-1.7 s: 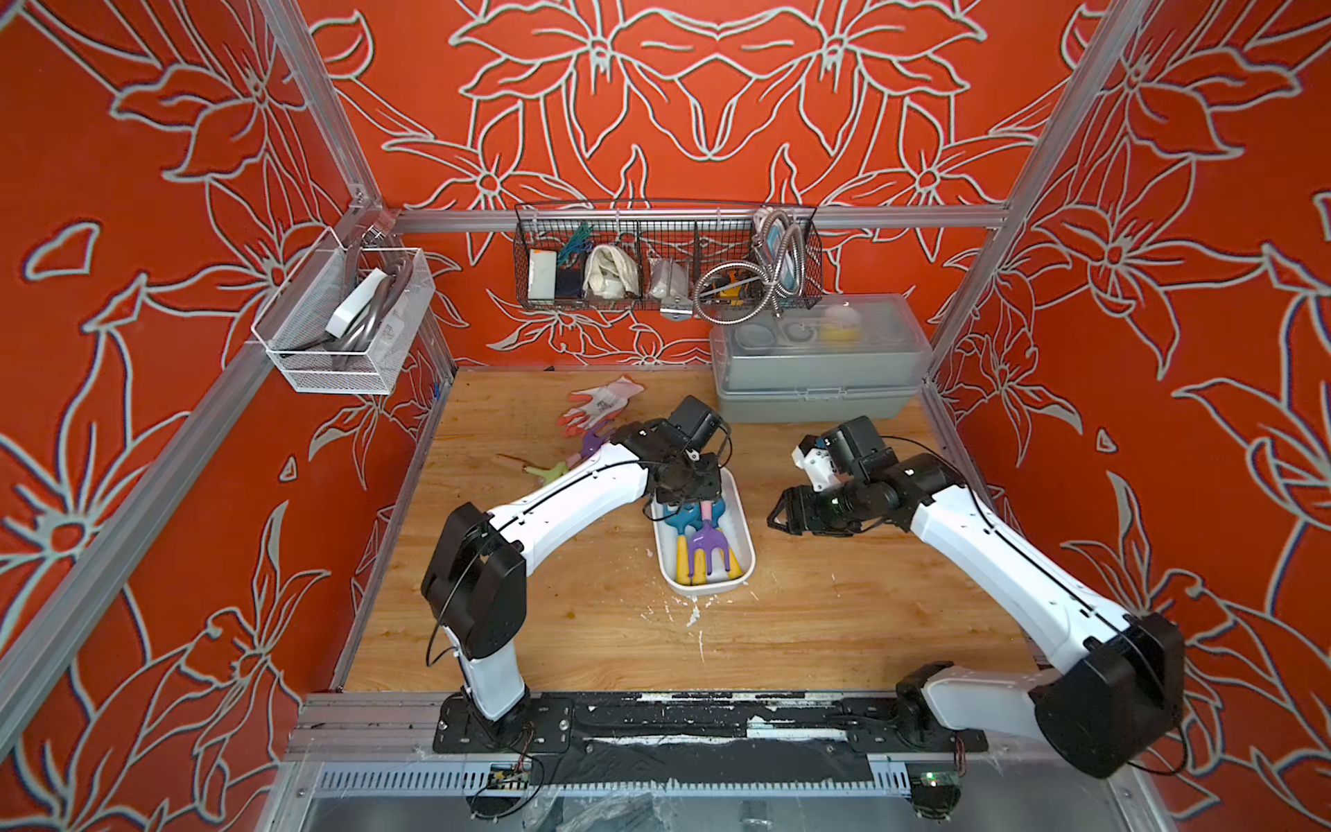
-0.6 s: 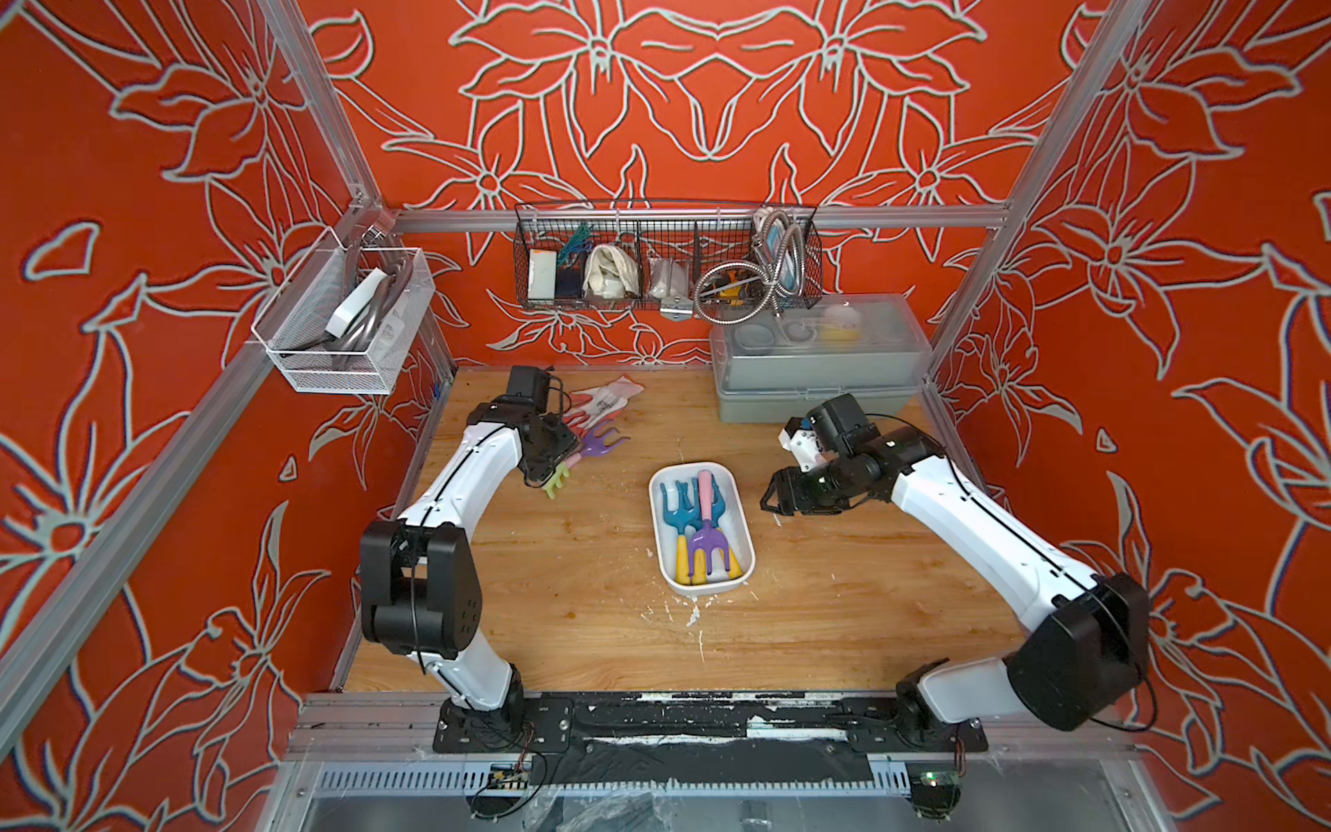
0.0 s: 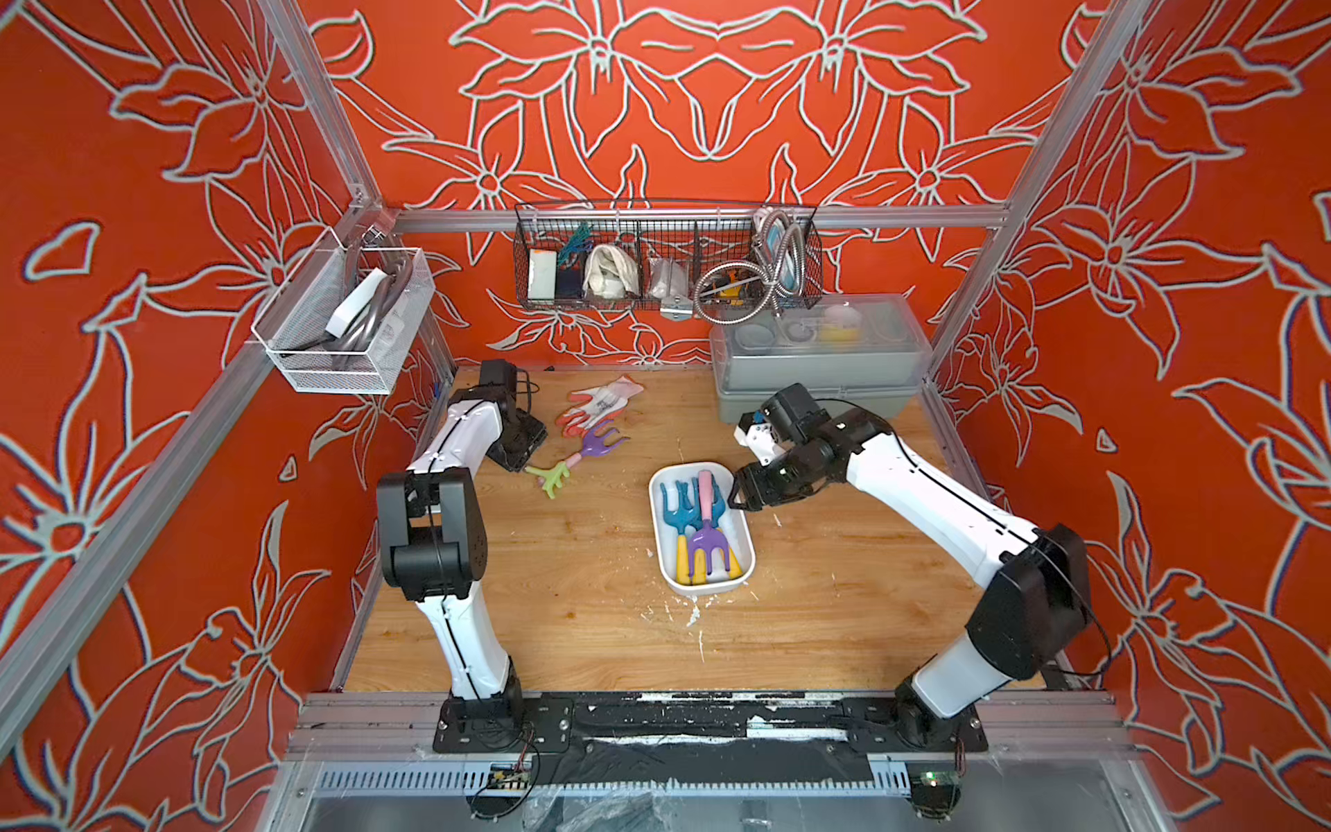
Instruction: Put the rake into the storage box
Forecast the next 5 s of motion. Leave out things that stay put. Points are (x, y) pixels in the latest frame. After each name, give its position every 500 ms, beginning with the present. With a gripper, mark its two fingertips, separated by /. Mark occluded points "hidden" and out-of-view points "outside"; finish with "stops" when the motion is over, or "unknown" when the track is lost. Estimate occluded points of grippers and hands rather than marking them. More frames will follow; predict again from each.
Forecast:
green rake with wooden handle: (535, 468) (535, 468) (535, 468) (535, 482) (542, 489) (587, 477) (631, 454) (669, 429) (690, 424) (700, 434) (710, 458)
robot's left gripper: (523, 462)/(537, 444) (514, 468)/(527, 450) (519, 471)/(528, 459) (522, 478)/(528, 470) (519, 486)/(526, 477) (583, 468)/(590, 459) (629, 438)/(633, 430) (678, 418)/(680, 410) (701, 417)/(702, 408) (702, 421)/(706, 403) (643, 447)/(656, 428)
robot's right gripper: (732, 504)/(759, 497) (677, 502)/(700, 490) (674, 506)/(695, 496) (675, 510)/(697, 500) (687, 511)/(709, 503) (708, 500)/(734, 500) (710, 460)/(730, 473) (691, 435)/(701, 449) (685, 434)/(692, 446) (684, 439)/(685, 441) (692, 463)/(695, 465)

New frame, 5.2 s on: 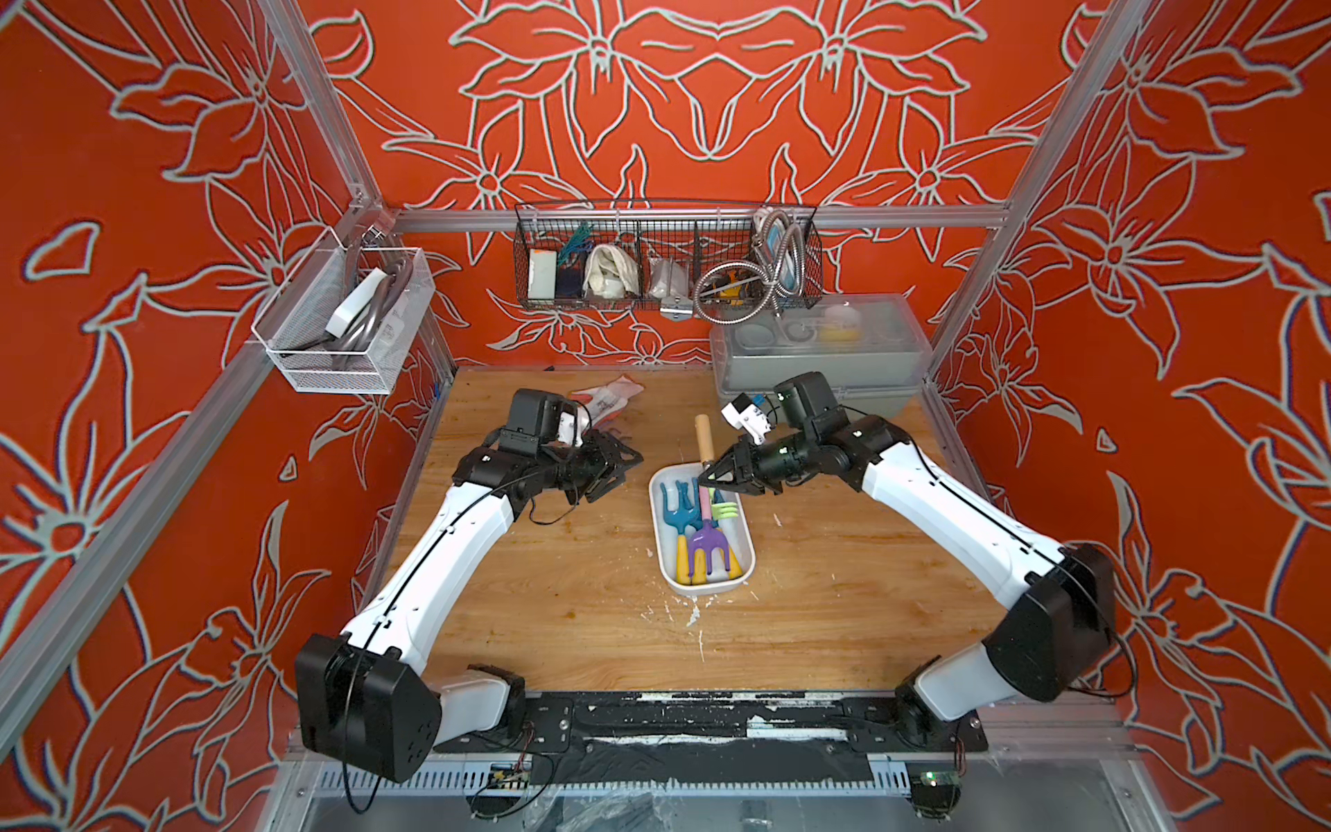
green rake with wooden handle: (713, 468) (724, 500) (730, 508) (726, 513) (715, 522) (692, 530) (681, 533) stops
robot's left gripper: (625, 476)/(641, 459) (593, 525)/(612, 509) (588, 524)/(608, 507) (588, 522)/(608, 506) (588, 522)/(608, 505) (587, 525)/(607, 509) (579, 505)/(601, 490) (566, 464)/(590, 453) (563, 459)/(590, 456) (548, 460)/(574, 458) (551, 475)/(579, 474)
robot's right gripper: (702, 483)/(705, 484) (718, 513)/(723, 514) (727, 517)/(732, 517) (728, 515)/(733, 515) (704, 527)/(709, 527) (684, 525)/(708, 523) (682, 490)/(708, 485) (711, 457)/(742, 453) (717, 473)/(750, 469) (710, 483)/(741, 480) (702, 479)/(732, 477)

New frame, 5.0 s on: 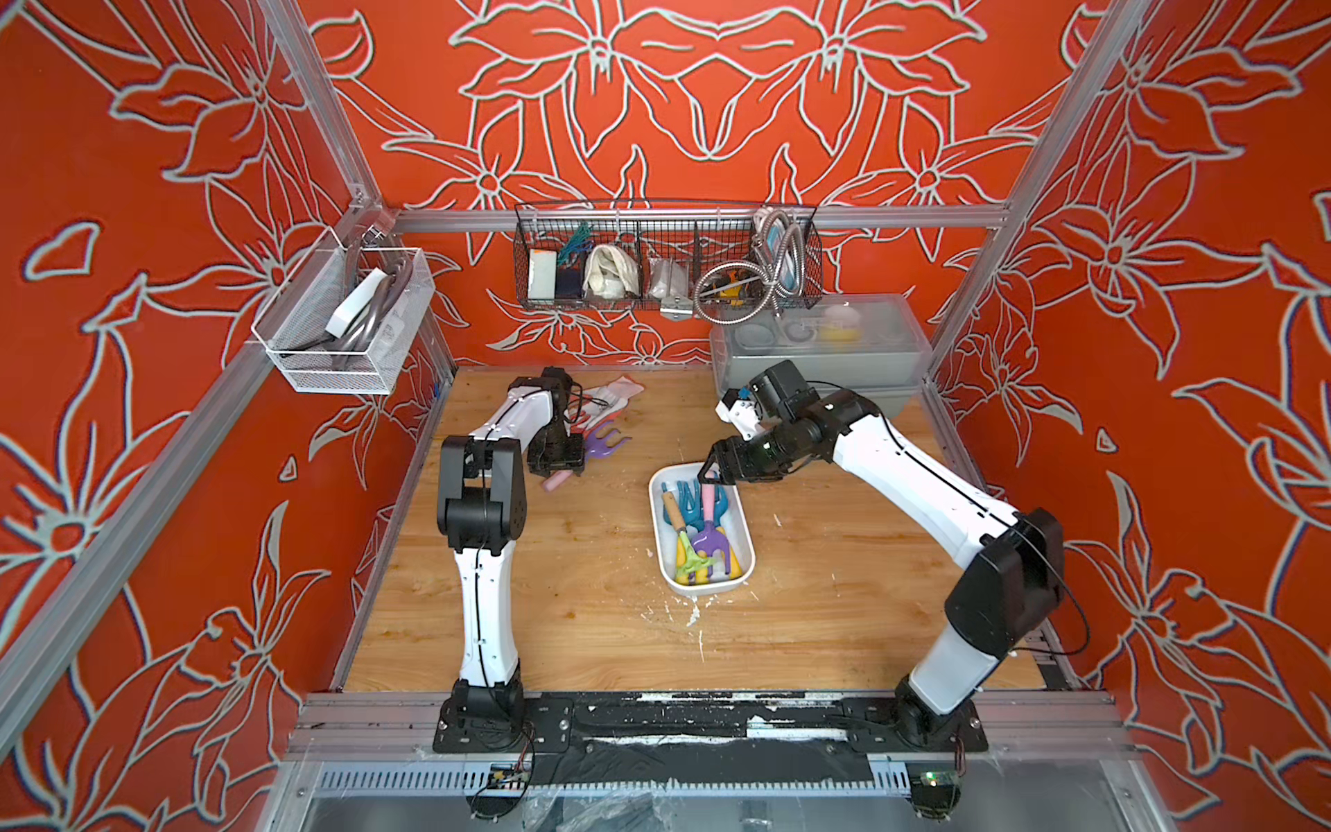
purple rake with pink handle: (582, 458) (595, 466) (604, 473) (613, 473) (620, 468) (632, 459) (654, 443) (675, 426) (686, 419) (697, 427) (720, 467)
robot's left gripper: (551, 475)/(579, 474) (575, 496)/(591, 497) (593, 517)/(603, 518) (603, 501)/(613, 502) (610, 499)/(621, 498) (628, 495)/(638, 493) (651, 482)/(660, 479) (680, 462)/(686, 456) (694, 462)/(698, 456) (688, 471)/(700, 456) (652, 508)/(671, 497)
robot's right gripper: (702, 479)/(732, 477) (703, 477)/(732, 476) (709, 484)/(737, 484) (731, 490)/(760, 490) (734, 488)/(764, 488) (724, 476)/(755, 482) (714, 445)/(737, 458) (694, 422)/(706, 437) (680, 420)/(686, 431) (685, 432)/(688, 436) (716, 480)/(722, 482)

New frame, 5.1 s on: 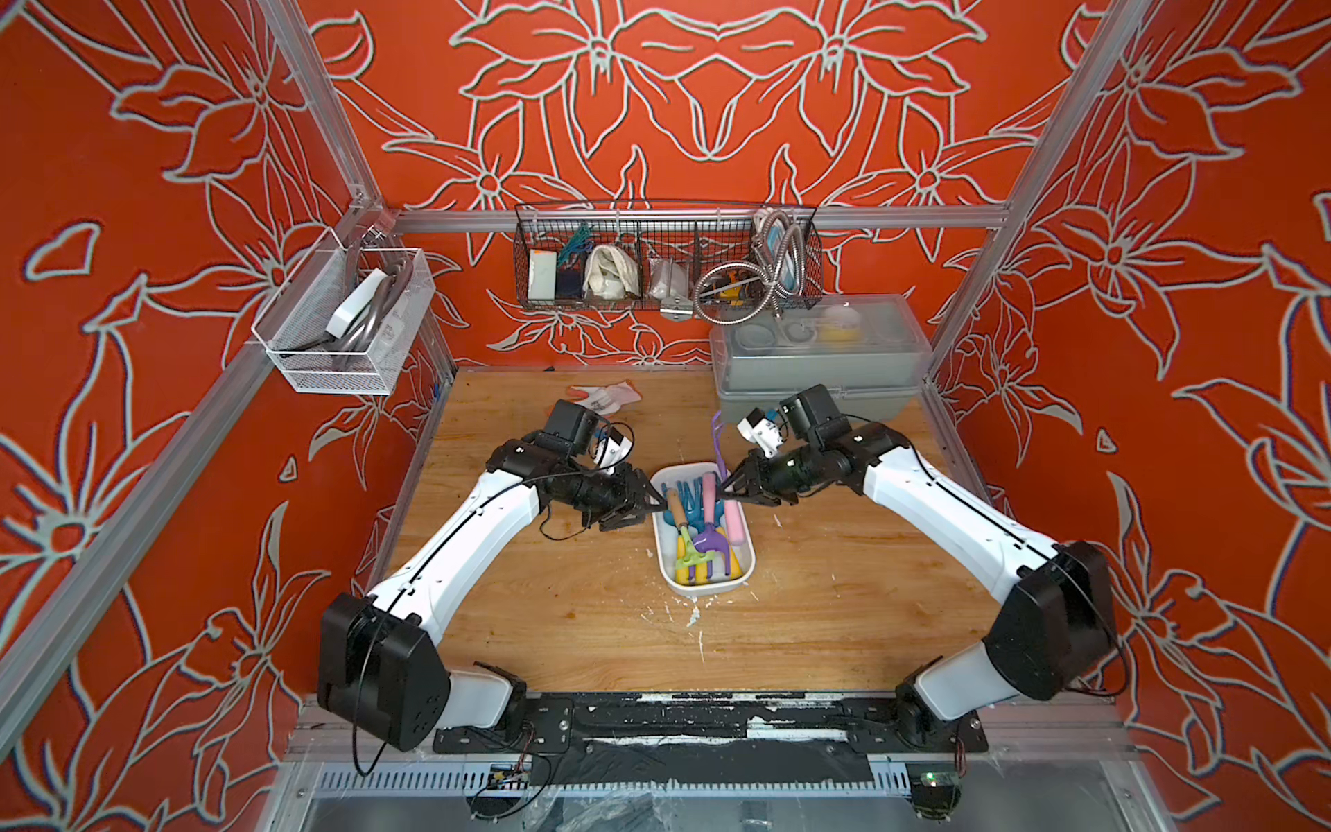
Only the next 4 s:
purple rake with pink handle: (726, 476) (726, 522) (715, 531) stops
robot's left gripper: (646, 518)/(666, 506) (642, 524)/(663, 513) (640, 519)/(661, 507) (589, 457)/(633, 446) (538, 454)/(591, 447) (501, 491)/(551, 479) (501, 495)/(549, 485) (519, 503)/(566, 500) (518, 495)/(566, 493)
robot's right gripper: (720, 494)/(726, 496) (722, 532)/(729, 533) (719, 520)/(745, 522) (766, 449)/(817, 443) (813, 442)/(872, 438) (848, 457)/(904, 464) (875, 492)/(931, 502) (856, 487)/(910, 490) (855, 483)/(908, 486)

